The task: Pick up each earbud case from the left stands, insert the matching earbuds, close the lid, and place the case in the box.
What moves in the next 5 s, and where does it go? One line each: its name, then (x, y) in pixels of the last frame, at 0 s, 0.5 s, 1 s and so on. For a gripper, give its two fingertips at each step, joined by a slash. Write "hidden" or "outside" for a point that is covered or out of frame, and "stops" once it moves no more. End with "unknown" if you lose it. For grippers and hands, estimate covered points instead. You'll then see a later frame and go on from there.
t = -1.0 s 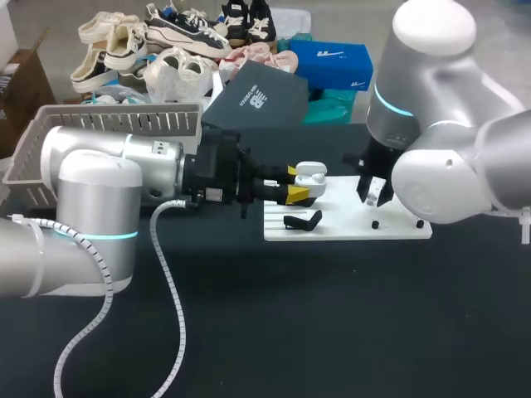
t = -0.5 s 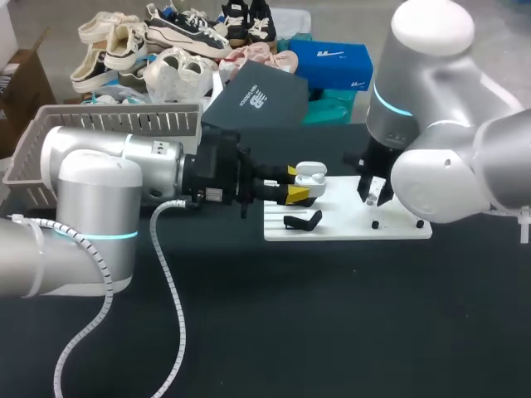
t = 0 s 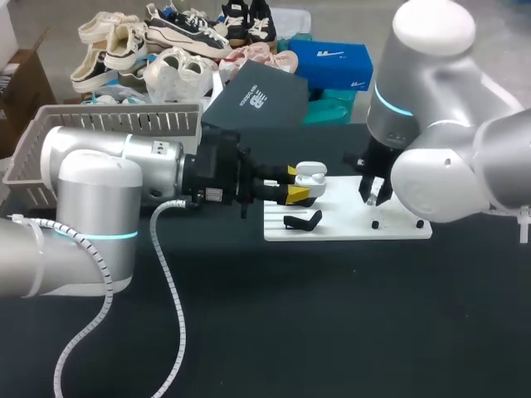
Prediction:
white earbud: (373, 197) (376, 189) (380, 165) (366, 148) (334, 153) (321, 161) (315, 164) (311, 167) (309, 171) stops
robot's right gripper: (370, 200)/(377, 202) (372, 193)/(379, 195) (382, 170)/(390, 172) (363, 140)/(373, 141) (331, 153)/(340, 152) (318, 163)/(326, 161) (312, 165)/(320, 163) (306, 166)/(314, 164) (305, 172)/(313, 170) stops

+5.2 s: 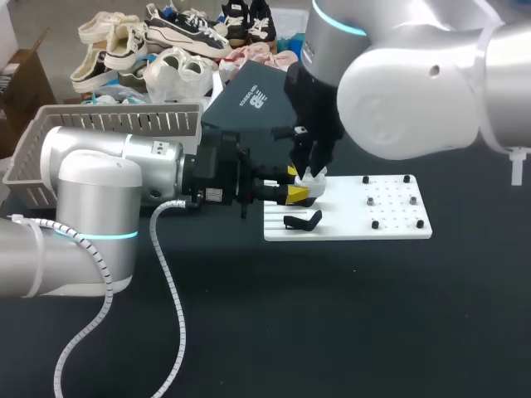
white earbud case: (310, 180) (310, 180) (310, 180) (310, 180) (310, 180) (302, 178) (260, 170) (217, 161) (183, 154) hidden hidden
robot's left gripper: (307, 181)/(308, 192) (307, 181)/(308, 192) (307, 181)/(308, 192) (307, 181)/(308, 192) (307, 181)/(308, 192) (307, 181)/(308, 192) (306, 180)/(306, 191) (236, 165)/(239, 174) (163, 149)/(169, 156) (134, 146)/(143, 151) (137, 145)/(146, 150)
robot's right gripper: (303, 175)/(312, 173) (304, 177)/(312, 175) (297, 176)/(315, 173) (307, 155)/(352, 153) (312, 155)/(365, 156) (316, 161)/(368, 162) (320, 154)/(374, 156) (348, 172)/(399, 172) stops

